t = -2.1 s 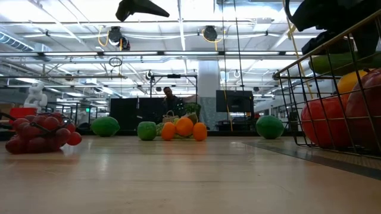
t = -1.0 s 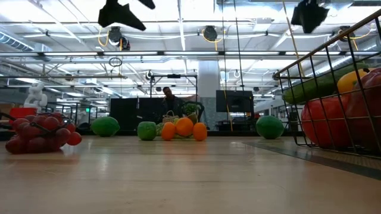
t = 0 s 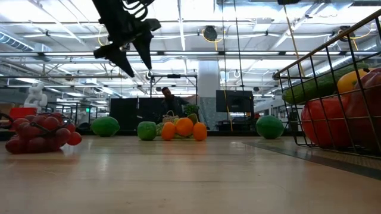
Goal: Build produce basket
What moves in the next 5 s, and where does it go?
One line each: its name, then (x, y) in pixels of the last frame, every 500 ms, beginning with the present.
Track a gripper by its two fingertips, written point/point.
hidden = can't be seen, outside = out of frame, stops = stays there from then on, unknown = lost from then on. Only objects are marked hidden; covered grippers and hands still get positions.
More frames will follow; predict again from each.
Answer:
robot's left gripper: (134, 77)/(151, 69) (137, 96)/(160, 88) (132, 123)/(162, 118) (128, 131)/(159, 127) (129, 135)/(156, 133) (141, 125)/(154, 122) (168, 31)/(176, 16) outside outside outside outside
robot's right gripper: outside/(246, 6) outside/(254, 10) outside/(258, 15) outside/(257, 17) outside/(255, 16) outside/(246, 11) outside/(233, 3) outside outside outside outside

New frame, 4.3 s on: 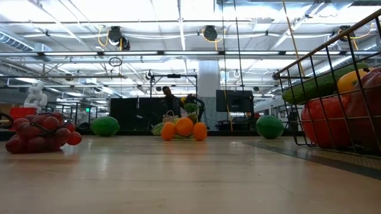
robot's left gripper: outside outside outside outside outside (168, 4)/outside outside outside outside (169, 1)/outside (168, 4)/outside

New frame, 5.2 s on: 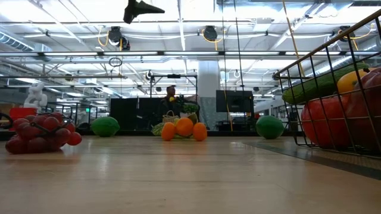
robot's left gripper: (165, 11)/outside (162, 18)/outside (151, 27)/(157, 1) (151, 28)/(157, 3) (146, 41)/(154, 22) (136, 71)/(151, 61) (124, 87)/(145, 78) (106, 100)/(124, 99) (105, 114)/(108, 119) (105, 120)/(102, 125) (106, 121)/(103, 126)
robot's right gripper: outside outside outside outside outside outside/(289, 24) (267, 6)/(273, 31) (258, 6)/(266, 32) outside/(252, 26) (231, 4)/(242, 31) outside/(236, 25)

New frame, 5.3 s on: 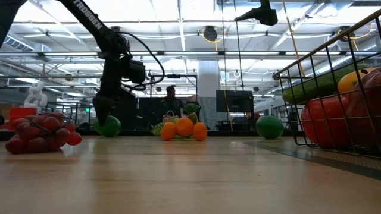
green lime: (108, 126) (118, 106) (147, 58) (175, 10) hidden hidden hidden hidden hidden hidden hidden
robot's left gripper: (105, 120)/(102, 125) (115, 102)/(114, 106) (140, 59)/(144, 56) (169, 14)/outside outside outside outside outside outside outside outside
robot's right gripper: outside/(235, 24) outside/(235, 24) (223, 2)/(234, 28) outside/(235, 22) outside/(244, 11) outside/(246, 9) outside/(246, 6) outside outside/(250, 1) outside outside

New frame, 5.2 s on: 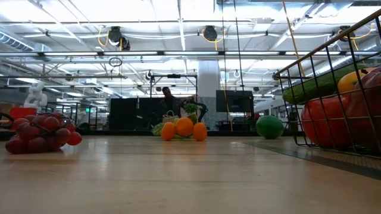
robot's left gripper: outside outside outside outside outside outside outside (131, 8)/outside (119, 13)/outside (119, 16)/outside (130, 22)/(136, 2)
robot's right gripper: outside outside outside outside outside outside outside outside outside/(294, 17) (330, 9)/(342, 39) (332, 1)/(347, 43)

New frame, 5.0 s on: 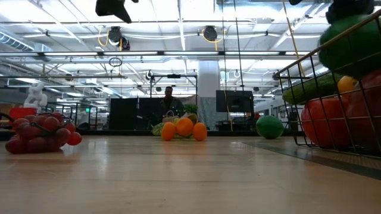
green lime: (352, 46) (351, 55) stops
green lime: (270, 127) (270, 127) (270, 127) (270, 127) (270, 127) (272, 127) (271, 118) (258, 75) (241, 18) hidden hidden
robot's left gripper: (130, 22)/(136, 2) (144, 31)/(154, 14) (143, 34)/(156, 20) (142, 28)/(156, 10) (142, 27)/(155, 9) (142, 27)/(155, 9) (142, 27)/(155, 9) (143, 28)/(154, 12) (149, 14)/outside outside outside
robot's right gripper: (332, 1)/(347, 43) (272, 50)/(289, 66) (265, 82)/(264, 89) (255, 104)/(247, 105) (270, 128)/(258, 122) (273, 135)/(262, 128) (269, 129)/(264, 124) (251, 77)/(257, 85) outside/(234, 29) outside outside

